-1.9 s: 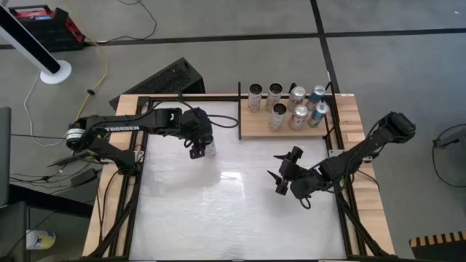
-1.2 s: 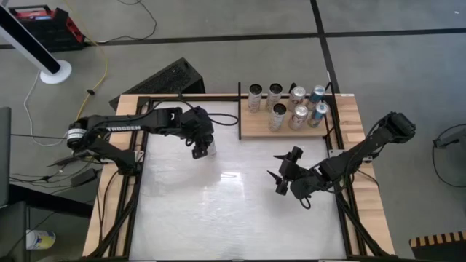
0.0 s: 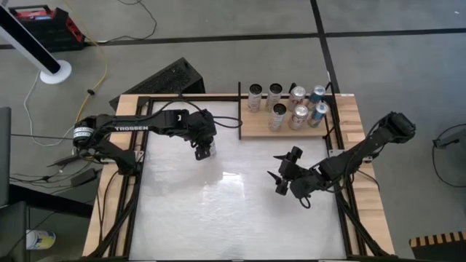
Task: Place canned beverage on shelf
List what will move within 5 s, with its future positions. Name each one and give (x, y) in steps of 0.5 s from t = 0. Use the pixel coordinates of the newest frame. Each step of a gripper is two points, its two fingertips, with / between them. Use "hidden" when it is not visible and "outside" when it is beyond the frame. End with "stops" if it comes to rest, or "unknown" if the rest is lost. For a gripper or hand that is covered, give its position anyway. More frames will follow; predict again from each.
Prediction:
white can with black lid: (209, 144) (228, 152) (240, 143) (250, 130) (256, 122) (255, 122) stops
robot's left gripper: (209, 134)/(211, 145) (223, 140)/(225, 152) (247, 134)/(248, 146) (256, 115)/(257, 127) (254, 106)/(255, 117) stops

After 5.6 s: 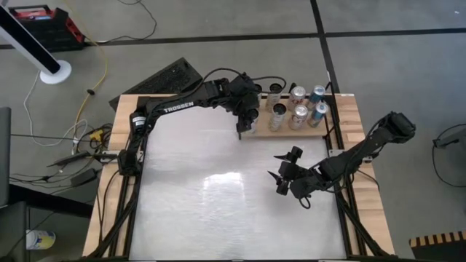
robot's left gripper: (252, 107)/(254, 121) (250, 109)/(252, 121) (251, 109)/(253, 120) (254, 109)/(256, 120) (254, 109)/(256, 120) (254, 109)/(256, 120) (253, 108)/(256, 122) (250, 101)/(253, 115) (223, 106)/(226, 121) (212, 123)/(215, 138) (196, 133)/(199, 147)
robot's right gripper: (268, 171)/(274, 156) (268, 171)/(274, 156) (268, 171)/(274, 156) (268, 171)/(274, 156) (268, 170)/(274, 156) (268, 171)/(274, 156) (268, 171)/(274, 156) (268, 170)/(274, 156) (268, 166)/(274, 152) (297, 141)/(297, 139) (300, 146)/(300, 146)

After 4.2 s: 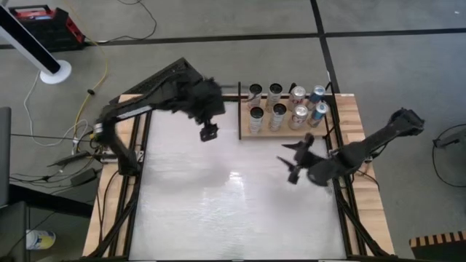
robot's left gripper: (217, 111)/(219, 126) (210, 133)/(212, 148) (189, 134)/(191, 147) (180, 137)/(184, 150) (184, 148)/(184, 162) stops
robot's right gripper: (275, 157)/(281, 145) (299, 147)/(299, 147) (295, 143)/(295, 143) (289, 144)/(289, 143) (290, 154)/(290, 153) stops

